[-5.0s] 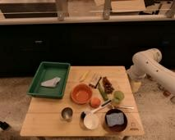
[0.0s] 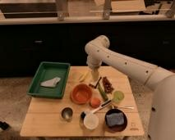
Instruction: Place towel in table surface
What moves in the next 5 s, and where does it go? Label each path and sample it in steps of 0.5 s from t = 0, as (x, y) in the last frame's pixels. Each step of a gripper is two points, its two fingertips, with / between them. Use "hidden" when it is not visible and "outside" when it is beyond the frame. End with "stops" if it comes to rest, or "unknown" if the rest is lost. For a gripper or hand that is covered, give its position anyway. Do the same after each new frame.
robot's right gripper: (95, 82)/(88, 67) (90, 80)/(84, 65) (87, 78)/(80, 64) (84, 77)/(78, 64) (82, 78)/(75, 64) (80, 78)/(73, 65) (78, 79)/(70, 66) (76, 80)/(68, 67) (74, 81)/(65, 68) (74, 82)/(64, 69) (72, 83)/(62, 70)

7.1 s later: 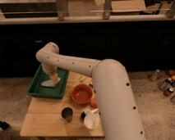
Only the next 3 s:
robot's right gripper: (57, 84)/(46, 72) (55, 86)/(44, 75) (56, 86)/(46, 75) (56, 86)/(46, 76) (54, 87)/(43, 78) (55, 89)/(45, 80) (54, 88)/(48, 82)

